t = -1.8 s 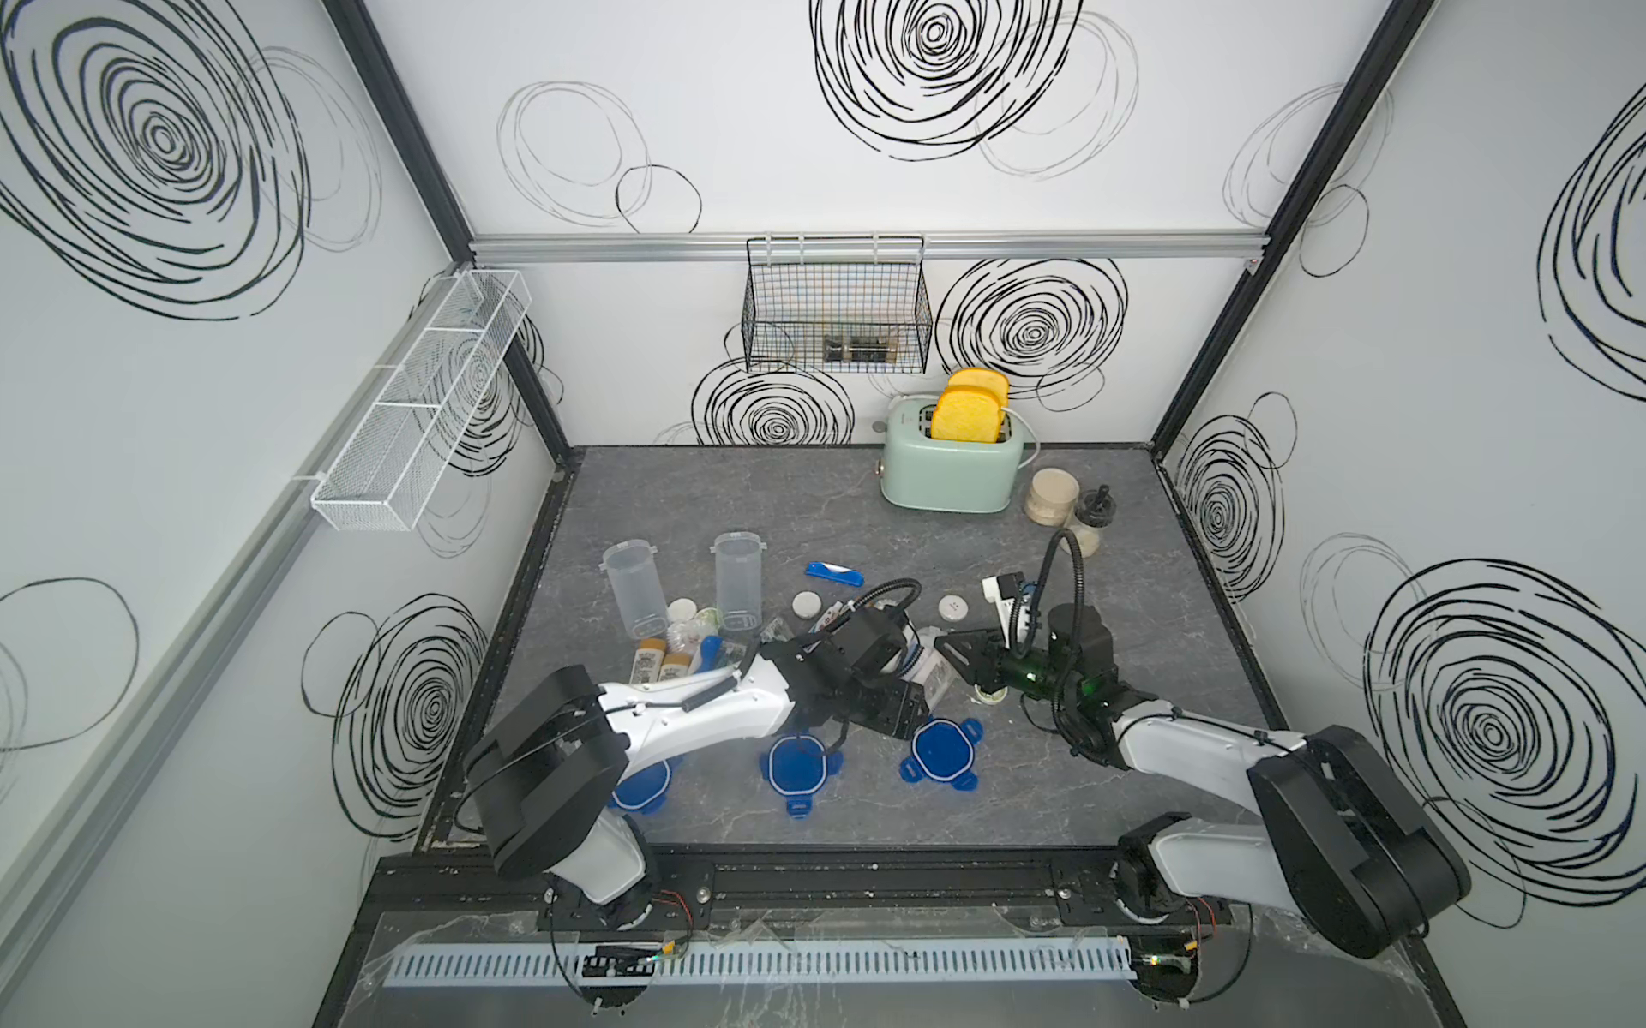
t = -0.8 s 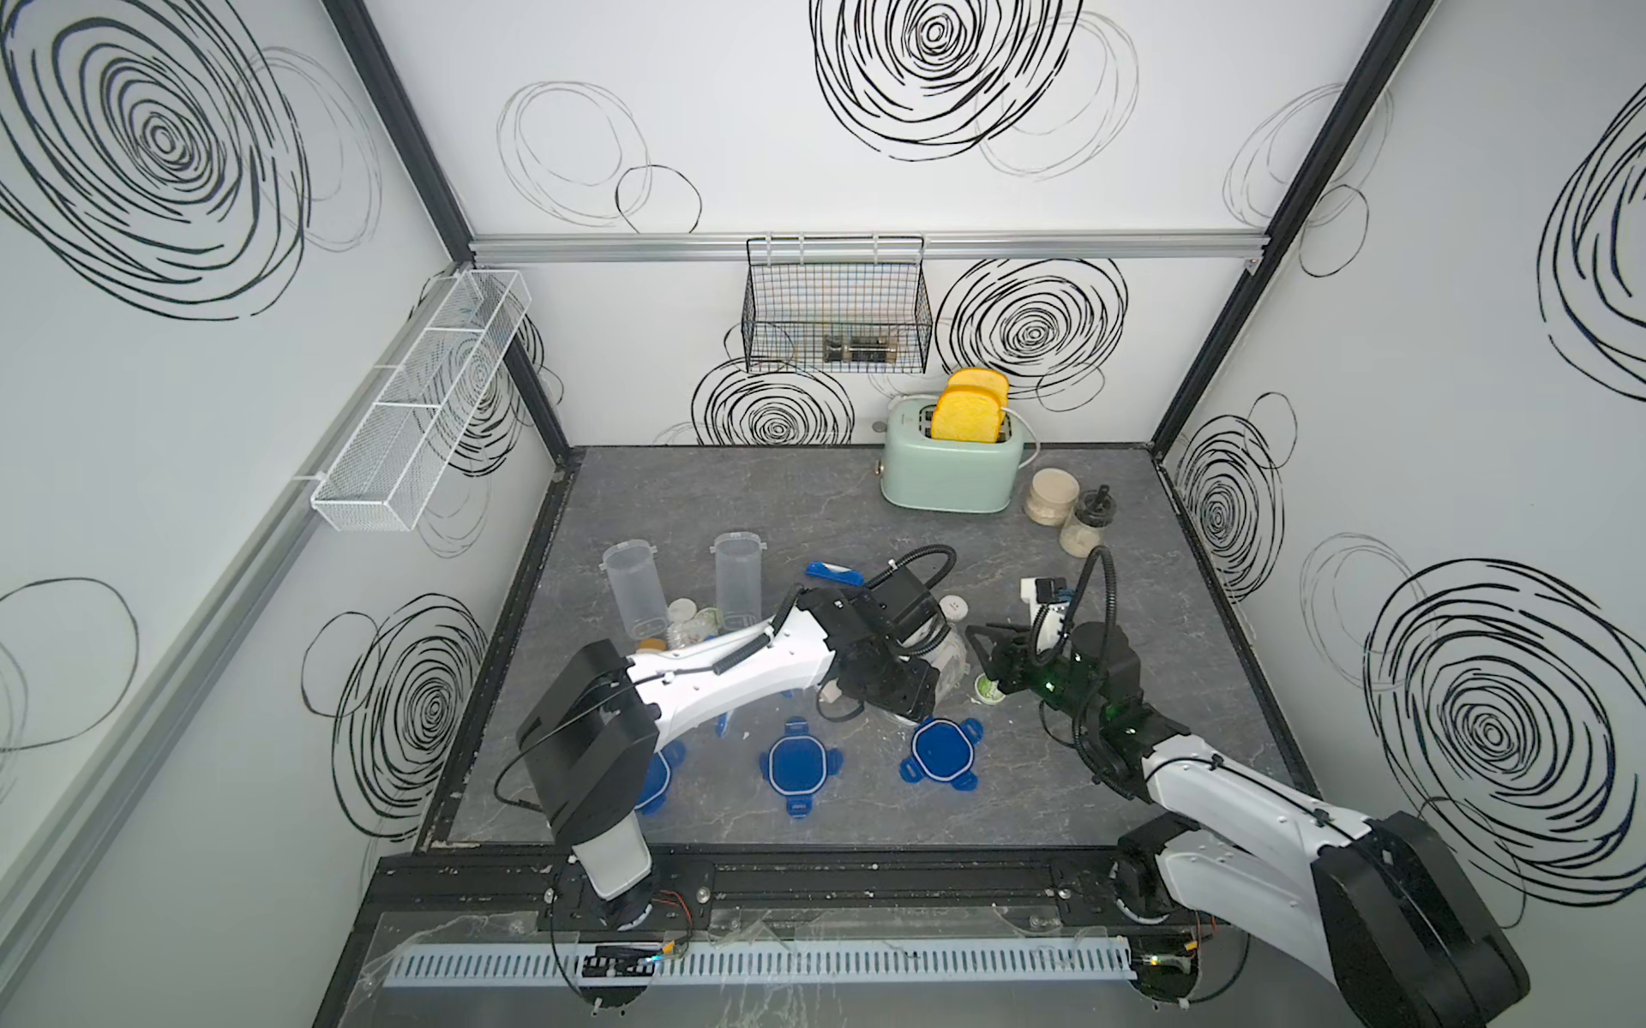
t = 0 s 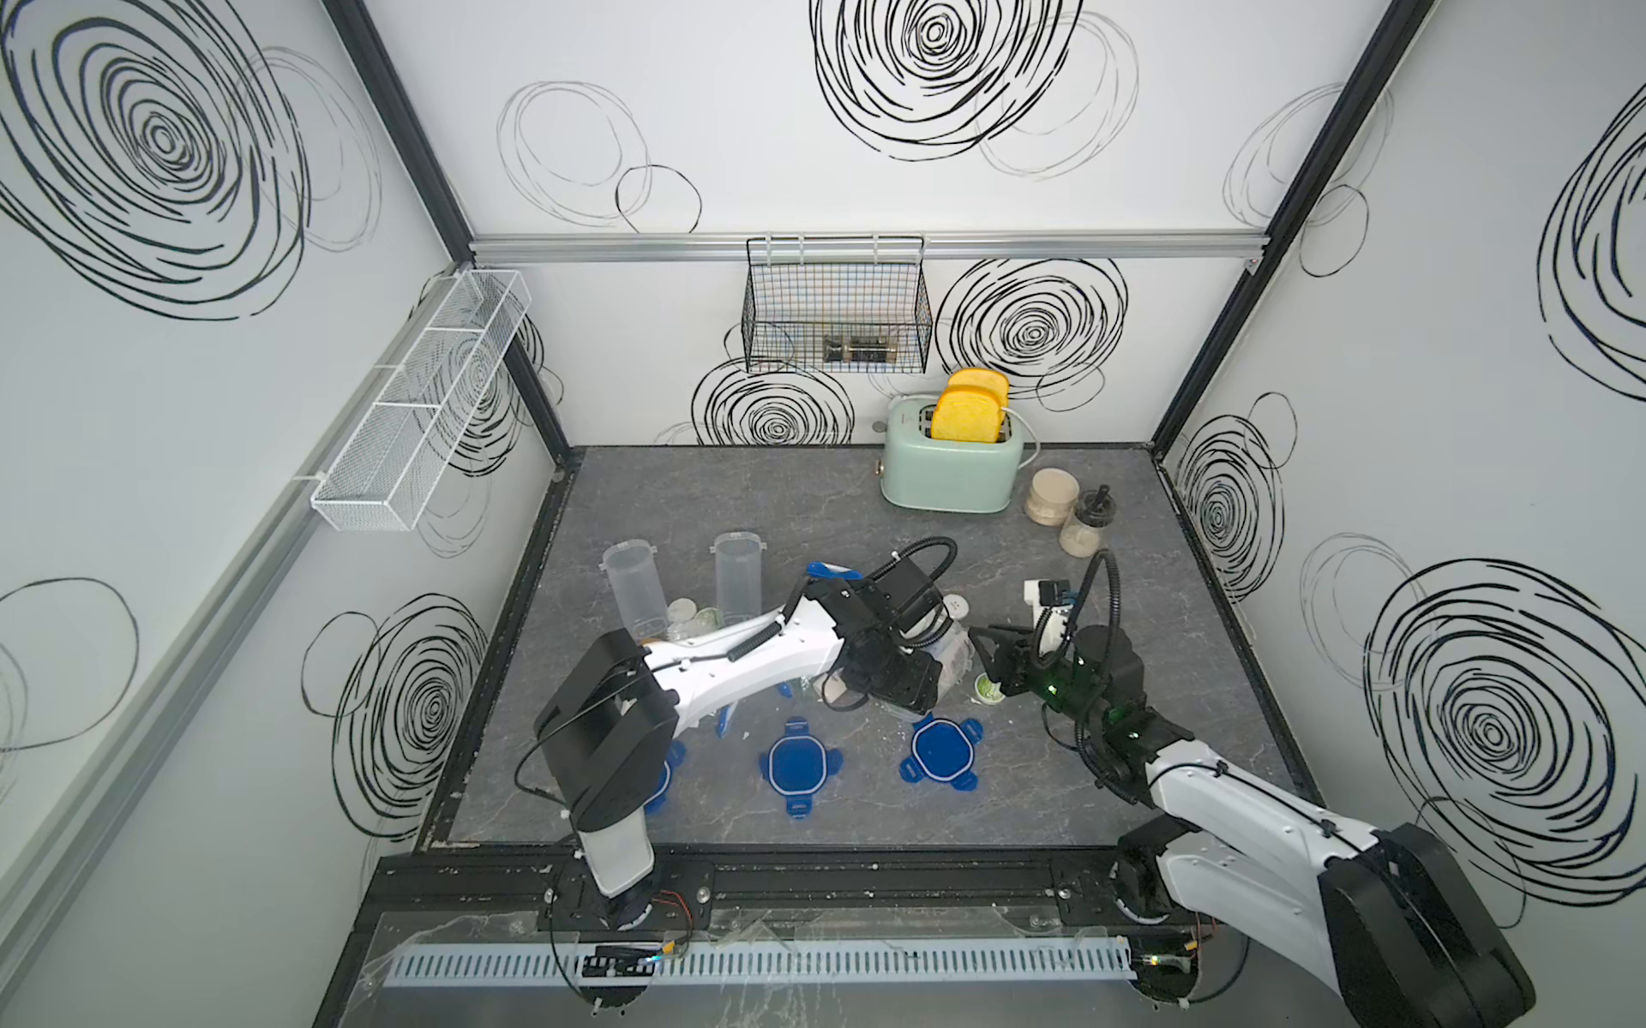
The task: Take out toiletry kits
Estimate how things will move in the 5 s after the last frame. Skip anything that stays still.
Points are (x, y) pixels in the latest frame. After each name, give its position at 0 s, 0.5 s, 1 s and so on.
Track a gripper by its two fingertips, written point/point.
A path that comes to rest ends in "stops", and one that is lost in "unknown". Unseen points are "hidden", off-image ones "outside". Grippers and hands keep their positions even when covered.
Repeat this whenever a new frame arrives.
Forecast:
clear plastic container: (941, 660) (941, 658) (943, 656) (944, 657) (944, 660) (938, 660) (933, 658) (927, 658) (922, 656) (919, 649) (920, 631)
left gripper: (946, 686)/(921, 658) (947, 683)/(921, 655) (948, 682)/(923, 653) (949, 685)/(923, 656) (949, 692)/(923, 662) (940, 697)/(914, 667) (932, 702)/(906, 671) (922, 704)/(898, 673) (913, 706)/(890, 673) (910, 703)/(883, 670) (914, 688)/(880, 659)

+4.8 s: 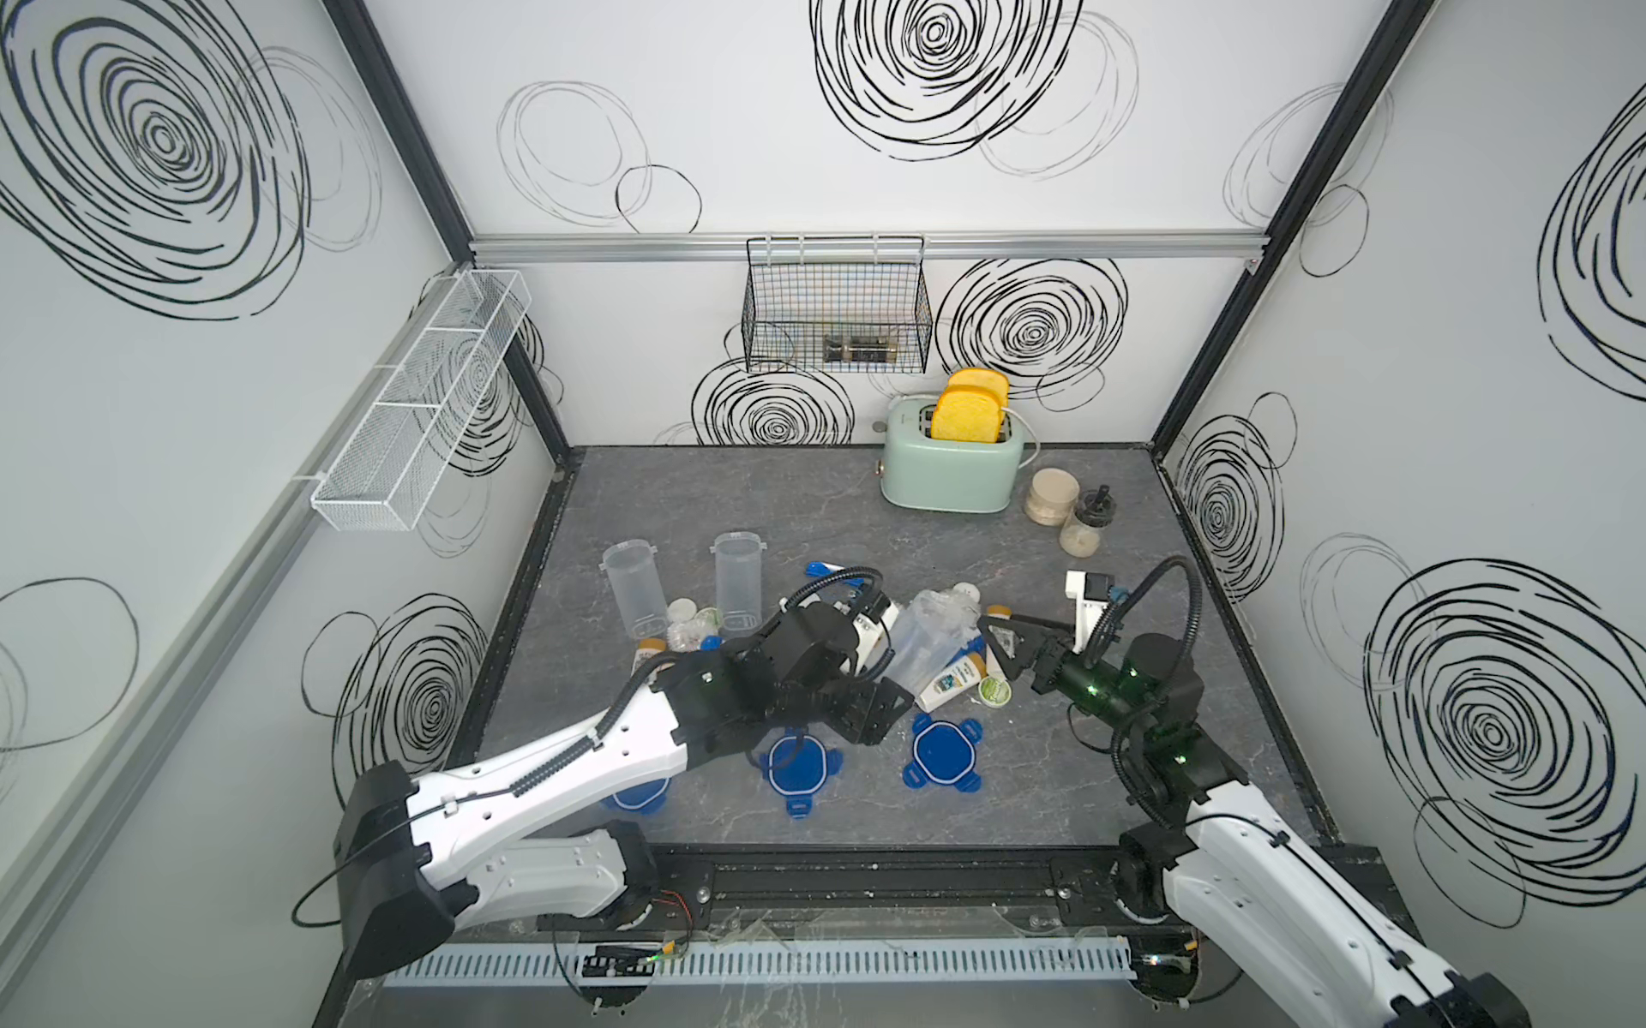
clear plastic container: (921, 640) (919, 617) (918, 597) (920, 598) (926, 604) (959, 591) (1013, 574) (1043, 583) (1041, 593) (1039, 604) (1038, 607)
left gripper: (913, 696)/(880, 666) (915, 676)/(880, 648) (916, 659)/(880, 633) (917, 661)/(882, 634) (919, 673)/(885, 644) (901, 682)/(863, 654) (850, 678)/(809, 647) (825, 680)/(784, 645) (823, 678)/(782, 644) (821, 676)/(780, 643) (793, 653)/(745, 626)
right gripper: (980, 619)/(1000, 666) (946, 619)/(970, 661) (914, 611)/(942, 649) (902, 593)/(930, 631) (903, 589)/(930, 628) (940, 572)/(962, 612) (993, 555)/(1005, 591) (1021, 554)/(1024, 587) (1015, 562)/(1019, 596) (1009, 571)/(1014, 605) (1045, 582)/(1040, 620)

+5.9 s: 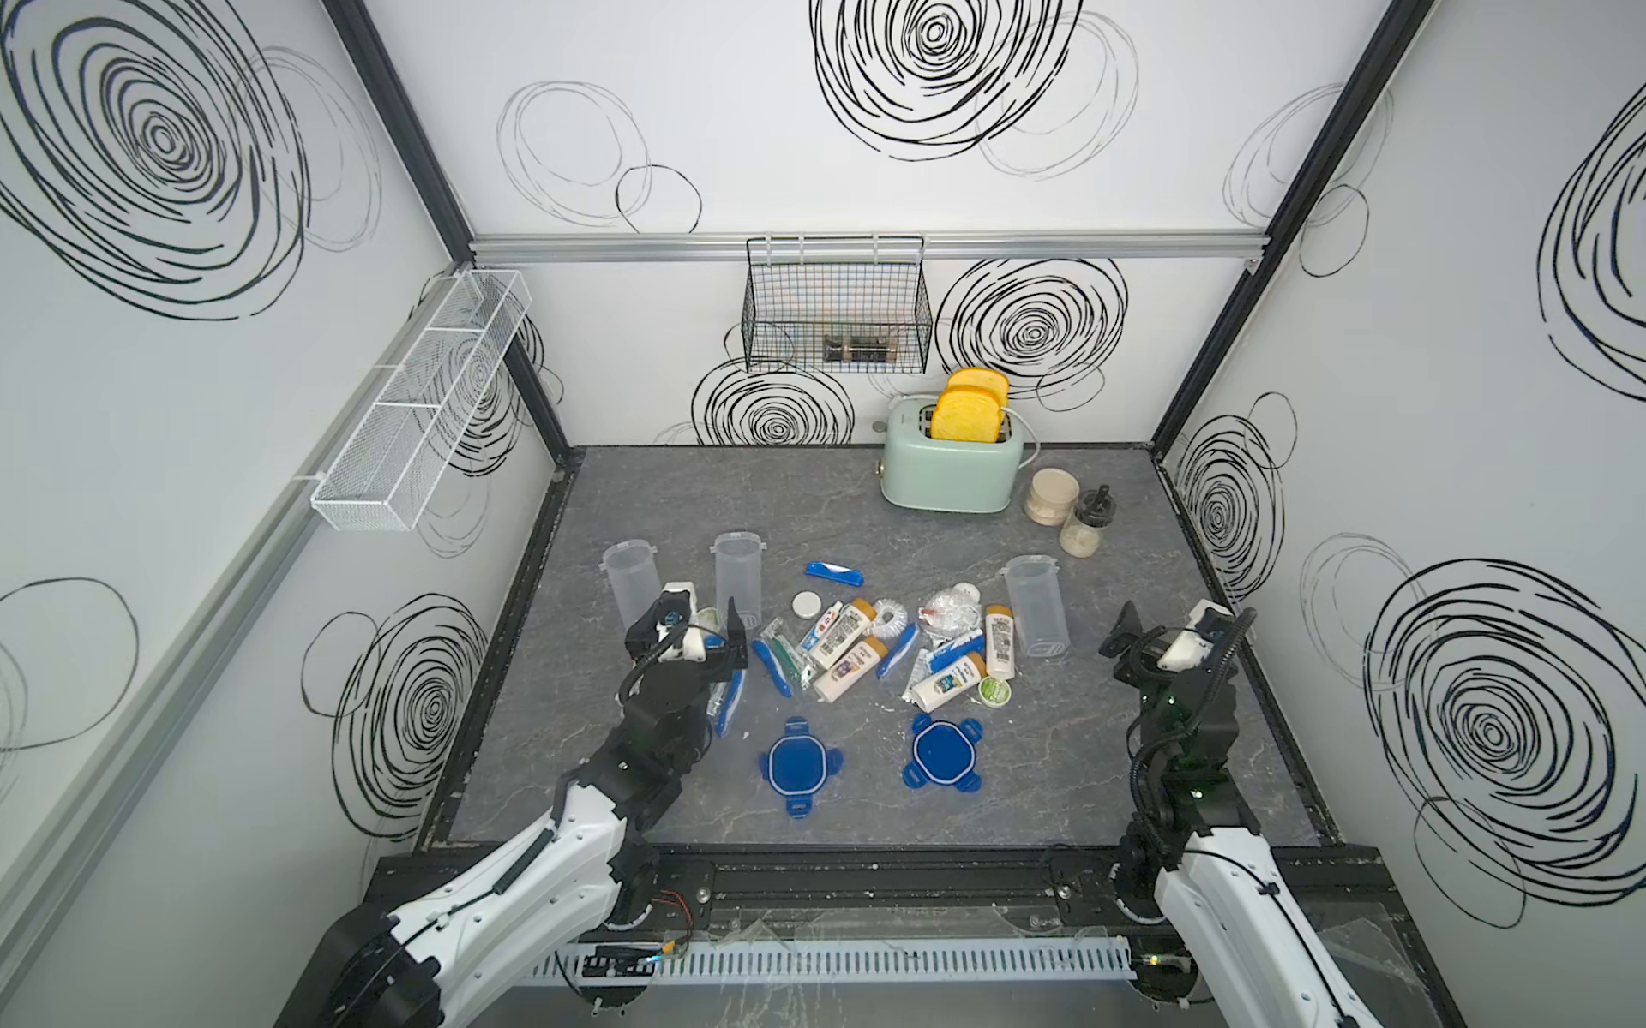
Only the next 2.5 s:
left gripper: (733, 601)/(669, 589) (704, 613)/(632, 614) (700, 589)/(640, 583) stops
right gripper: (1129, 601)/(1101, 650) (1137, 620)/(1105, 661) (1137, 601)/(1103, 642) (1073, 594)/(1057, 640) (1073, 583)/(1057, 630) (1073, 573)/(1057, 619)

